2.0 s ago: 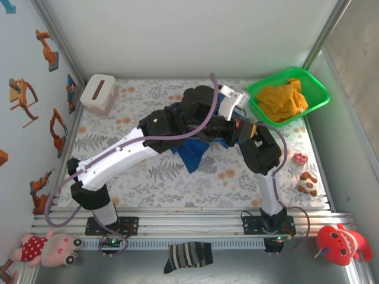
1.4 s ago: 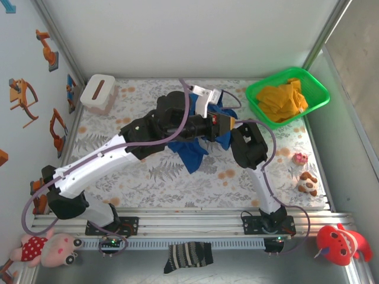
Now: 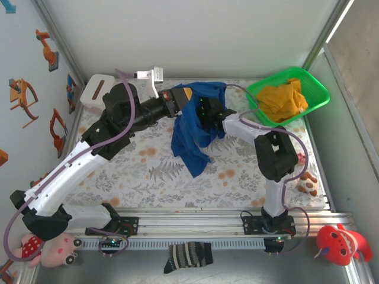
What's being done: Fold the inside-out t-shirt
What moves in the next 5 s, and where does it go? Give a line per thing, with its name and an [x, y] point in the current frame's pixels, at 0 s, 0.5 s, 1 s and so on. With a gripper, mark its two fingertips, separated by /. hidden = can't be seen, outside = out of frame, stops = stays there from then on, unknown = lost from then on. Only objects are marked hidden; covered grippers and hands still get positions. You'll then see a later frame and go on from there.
blue t-shirt: [196, 123] [202, 125] [205, 128] [206, 131] [199, 133] [192, 135] [194, 132] [198, 127] [201, 124] [194, 114] [200, 125]
robot's left gripper: [191, 91]/[191, 91] [223, 88]/[223, 88] [253, 88]/[253, 88] [245, 97]/[245, 97] [172, 75]/[172, 75] [142, 107]/[142, 107] [143, 112]/[152, 102] [176, 106]/[188, 100] [201, 122]/[202, 121] [191, 141]/[191, 141] [162, 120]/[176, 115]
robot's right gripper: [192, 115]/[192, 115] [189, 121]/[197, 126] [183, 111]/[198, 122] [192, 129]/[197, 134] [191, 125]/[191, 125] [189, 105]/[189, 106] [192, 84]/[192, 84] [190, 86]/[190, 87] [191, 85]/[191, 85] [196, 73]/[196, 73] [199, 90]/[199, 90]

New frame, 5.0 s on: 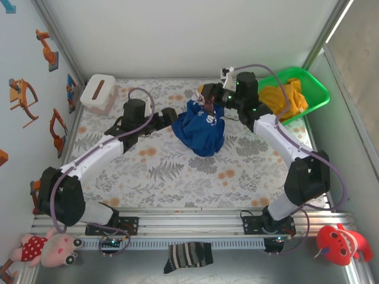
blue t-shirt: [200, 125] [200, 127] [200, 128] [189, 111] [182, 108] [180, 117] [183, 125] [192, 131] [196, 134] [197, 131] [187, 126]
robot's left gripper: [162, 120]/[176, 116] [175, 124]/[188, 117] [185, 121]/[193, 116] [174, 79]/[174, 79] [180, 94]/[180, 94] [184, 93]/[184, 93] [180, 91]/[180, 91] [164, 99]/[166, 94] [168, 122]/[177, 116] [172, 127]/[184, 122] [175, 106]/[175, 106]
robot's right gripper: [199, 89]/[199, 90] [199, 98]/[199, 98] [199, 96]/[199, 96] [208, 89]/[208, 89] [216, 120]/[223, 123] [192, 112]/[202, 113] [192, 120]/[192, 120] [202, 114]/[202, 114] [199, 115]/[199, 115] [198, 112]/[198, 112] [204, 108]/[205, 108]

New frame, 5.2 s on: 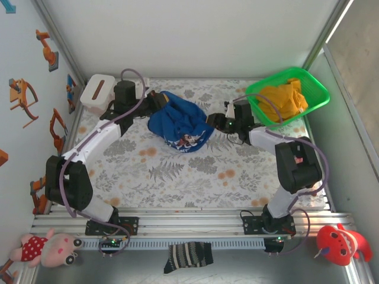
blue t-shirt: [180, 124] [178, 125] [179, 127] [180, 128] [181, 129] [181, 130] [181, 130] [175, 118] [176, 128] [178, 134] [180, 139]
robot's left gripper: [168, 100]/[168, 100] [175, 104]/[175, 104] [176, 104]/[176, 104] [152, 110]/[158, 105] [152, 115]/[163, 113] [160, 131]/[173, 130] [169, 126]/[169, 126] [161, 81]/[161, 81] [168, 91]/[168, 91] [176, 93]/[176, 93] [175, 108]/[186, 104]
robot's right gripper: [207, 120]/[212, 122] [194, 115]/[203, 117] [185, 111]/[190, 111] [187, 106]/[188, 106] [185, 109]/[185, 109] [185, 107]/[185, 107] [190, 107]/[190, 107] [207, 95]/[212, 98] [189, 101]/[195, 100] [171, 107]/[174, 107] [202, 160]/[210, 161]

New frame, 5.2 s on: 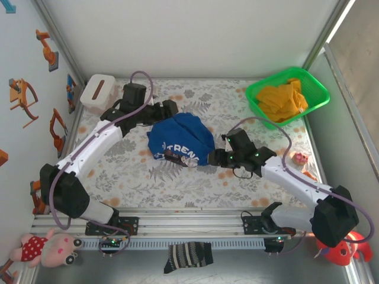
blue t-shirt: [181, 141] [182, 142] [184, 143] [184, 135] [186, 131] [186, 132] [184, 133] [181, 134] [179, 133] stops
robot's left gripper: [164, 115]/[177, 110] [168, 135]/[182, 133] [168, 152]/[168, 152] [163, 160]/[163, 160] [150, 134]/[164, 133] [169, 132]/[182, 137] [184, 129]/[184, 129] [179, 109]/[179, 109] [178, 108]/[178, 108] stops
robot's right gripper: [210, 159]/[218, 161] [195, 133]/[205, 132] [189, 134]/[195, 134] [192, 119]/[192, 119] [191, 107]/[191, 107] [190, 109]/[190, 109] [190, 108]/[190, 108] [195, 116]/[201, 116] [178, 124]/[185, 125] [185, 118]/[194, 120] [181, 114]/[192, 117]

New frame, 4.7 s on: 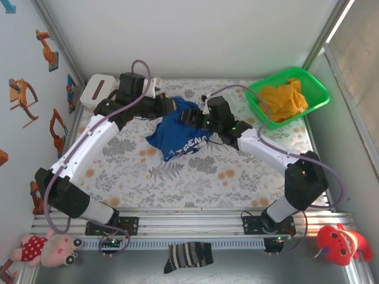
blue t-shirt: [179, 130] [179, 129] [178, 130] [177, 133] [177, 135] [177, 137] [178, 137] [181, 137] stops
robot's left gripper: [175, 107]/[175, 107] [177, 106]/[177, 106] [159, 103]/[159, 103] [157, 121]/[166, 113] [162, 124]/[176, 121] [170, 131]/[183, 128] [175, 135]/[175, 135] [174, 121]/[174, 121] [175, 123]/[175, 123] [168, 122]/[169, 122] [161, 124]/[166, 123]
robot's right gripper: [184, 115]/[194, 118] [182, 117]/[187, 119] [184, 111]/[184, 111] [186, 119]/[186, 119] [186, 121]/[186, 121] [187, 121]/[187, 121] [196, 130]/[196, 130] [204, 137]/[213, 139] [187, 127]/[204, 124] [188, 126]/[188, 126] [182, 120]/[183, 120]

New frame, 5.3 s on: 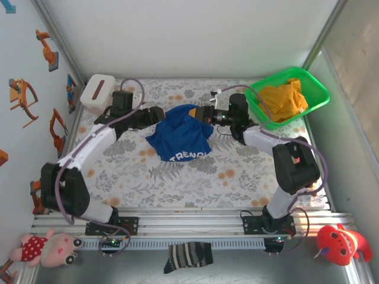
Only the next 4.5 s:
robot's left gripper: [154, 119]/[164, 116] [178, 118]/[184, 114] [186, 118]/[186, 118] [183, 98]/[183, 98] [177, 95]/[177, 95] [176, 96]/[176, 96] [177, 99]/[178, 98] [165, 119]/[176, 116] [173, 118]/[186, 121] [189, 115]/[189, 115]
robot's right gripper: [190, 113]/[190, 113] [189, 112]/[189, 112] [189, 112]/[189, 113] [193, 119]/[196, 122] [202, 114]/[209, 116] [174, 113]/[187, 113] [183, 114]/[184, 114] [195, 125]/[195, 125] [193, 127]/[193, 127] [198, 125]/[198, 124]

